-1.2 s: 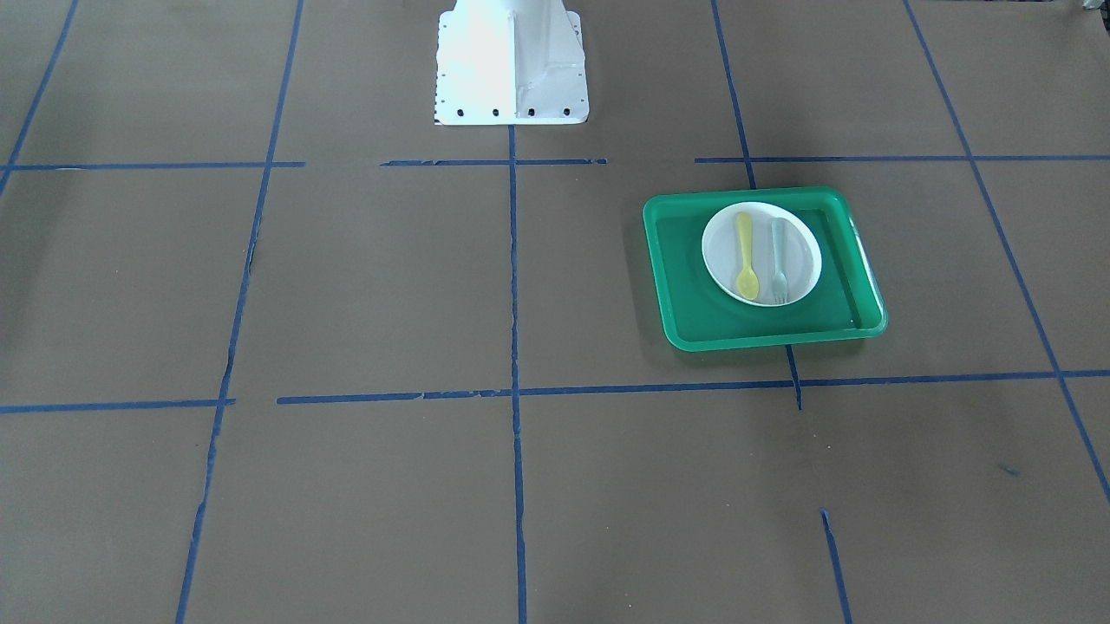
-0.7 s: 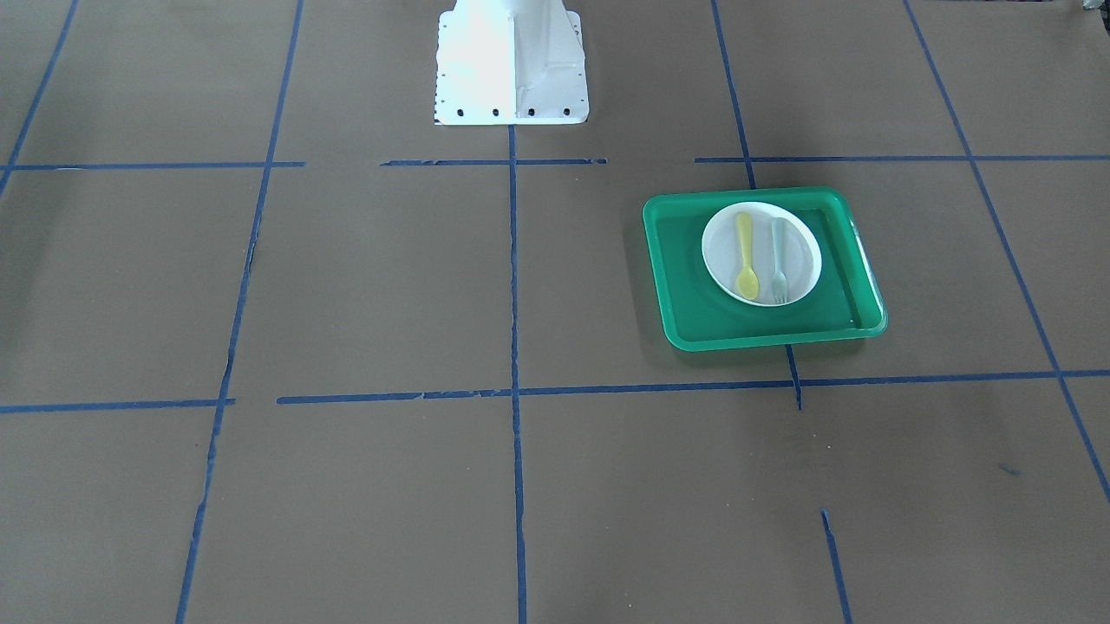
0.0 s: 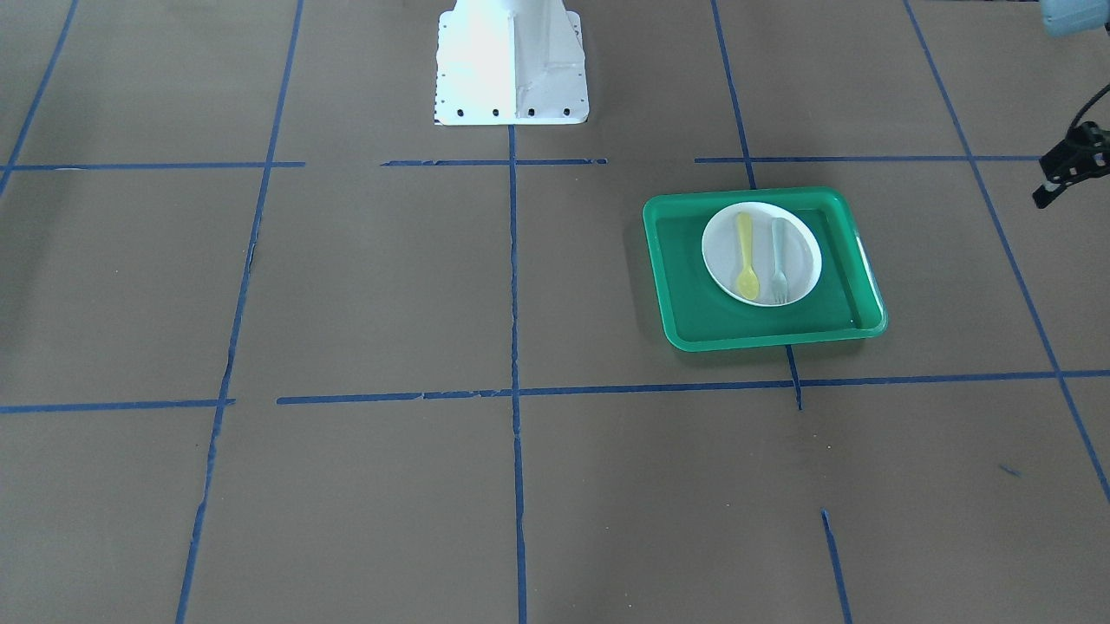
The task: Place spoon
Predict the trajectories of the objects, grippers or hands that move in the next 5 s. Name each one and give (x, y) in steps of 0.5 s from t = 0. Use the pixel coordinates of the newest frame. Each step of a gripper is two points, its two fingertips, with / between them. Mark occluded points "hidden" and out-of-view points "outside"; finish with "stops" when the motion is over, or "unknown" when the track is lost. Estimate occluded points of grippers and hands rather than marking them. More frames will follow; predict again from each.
yellow spoon: (746, 257) (746, 257) (746, 257) (746, 257) (747, 257) (748, 257) (749, 257) (724, 261) (699, 265) (695, 269) (691, 273)
robot's left gripper: outside/(1039, 204) (913, 233)/(850, 231) (806, 254)/(753, 253) (771, 255)/(741, 255) (763, 260)/(740, 260) (761, 262)/(738, 262) (751, 263)/(743, 263) (744, 258)/(735, 258) (703, 271)/(693, 272) (709, 271)/(683, 273) (820, 266)/(757, 266)

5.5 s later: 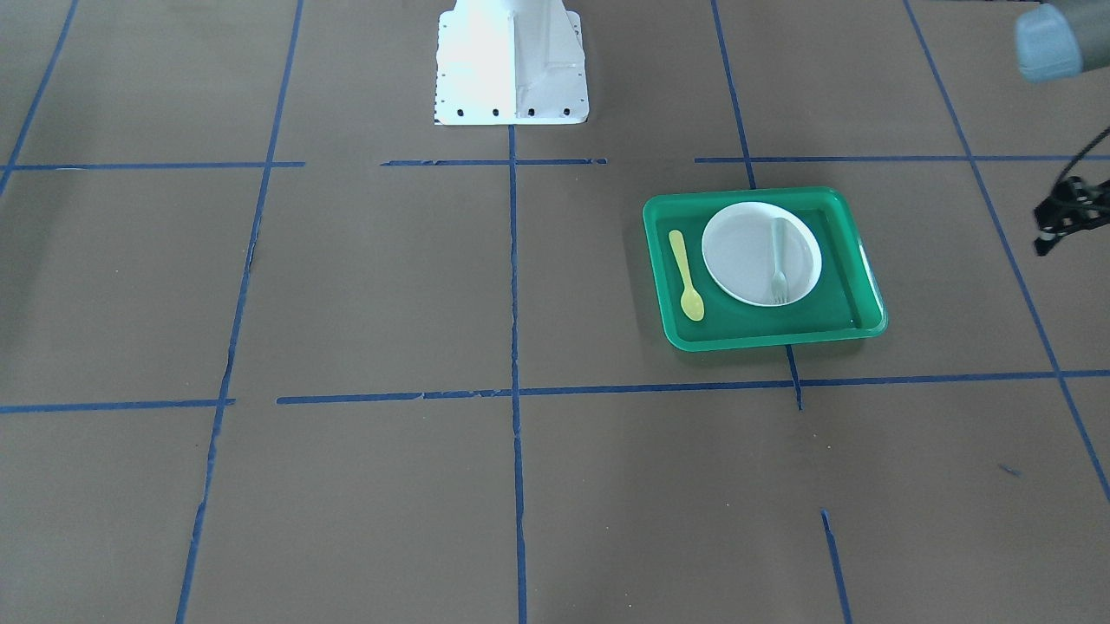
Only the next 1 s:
robot's left gripper: outside/(1037, 252) outside outside

